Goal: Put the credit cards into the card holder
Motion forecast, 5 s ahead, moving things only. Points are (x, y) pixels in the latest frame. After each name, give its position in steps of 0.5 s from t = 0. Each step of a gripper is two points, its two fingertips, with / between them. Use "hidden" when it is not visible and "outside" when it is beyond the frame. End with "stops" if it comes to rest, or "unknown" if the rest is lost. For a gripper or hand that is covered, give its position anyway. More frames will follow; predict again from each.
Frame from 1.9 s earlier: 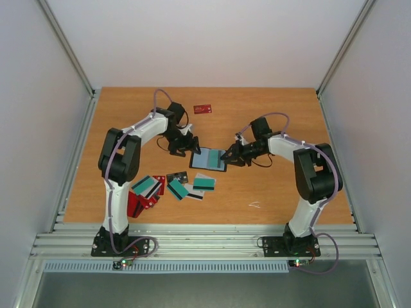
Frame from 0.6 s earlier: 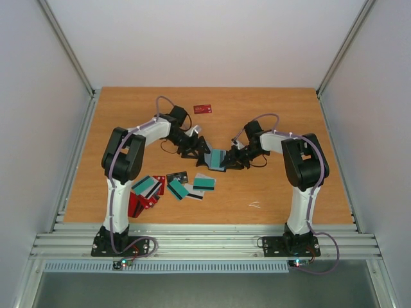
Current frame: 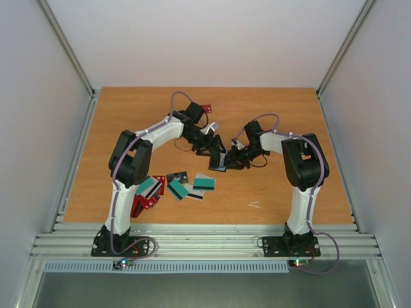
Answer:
robot's left gripper: (215, 156)/(225, 153) (221, 155)/(231, 152) (221, 158)/(230, 155) (221, 157)/(227, 156) (221, 158)/(224, 158) (221, 158)/(223, 158) (221, 158)/(223, 158) (221, 158)/(223, 159) (215, 161)/(220, 162) (212, 165)/(218, 166) (212, 165)/(217, 165)
robot's right gripper: (222, 167)/(224, 167) (222, 167)/(224, 167) (227, 169)/(229, 169) (232, 164)/(235, 164) (233, 163)/(238, 163) (235, 157)/(239, 158) (230, 161)/(235, 161) (232, 169)/(234, 169) (229, 166)/(230, 166) (223, 161)/(226, 162) (222, 159)/(224, 161)

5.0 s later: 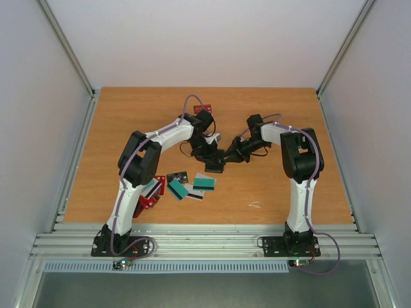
robot's left gripper: (213, 165)/(217, 165) (213, 163)/(218, 163) (215, 161)/(219, 161) (215, 162)/(219, 162) (217, 162)/(220, 162) (219, 163)/(219, 163) (219, 156)/(219, 156) (216, 158)/(216, 158) (215, 157)/(215, 157) (214, 157)/(214, 157) (211, 156)/(211, 156)
robot's right gripper: (222, 158)/(224, 160) (220, 158)/(223, 160) (220, 158)/(223, 160) (220, 158)/(223, 160) (220, 159)/(223, 160) (221, 159)/(223, 161) (223, 163)/(226, 164) (216, 168)/(218, 169) stops

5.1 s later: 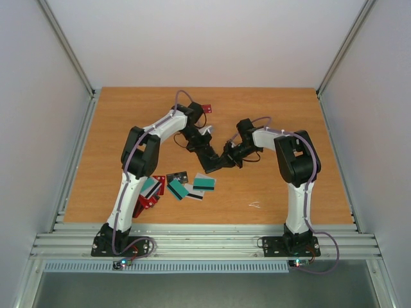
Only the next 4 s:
black card holder: (209, 160) (209, 160) (209, 160) (208, 160) (208, 160) (206, 160) (193, 157) stops
robot's left gripper: (211, 156)/(211, 156) (210, 157)/(210, 157) (210, 157)/(210, 157) (206, 160)/(206, 160) (205, 161)/(209, 161) (205, 158)/(212, 159) (188, 154)/(208, 155) (163, 139)/(185, 141) (130, 123)/(157, 127)
robot's right gripper: (216, 166)/(217, 166) (216, 164)/(217, 165) (211, 145)/(211, 145) (209, 156)/(209, 156) (210, 156)/(210, 156) (212, 154)/(212, 154) (214, 137)/(217, 138) (230, 117)/(247, 119) (256, 114)/(280, 108)

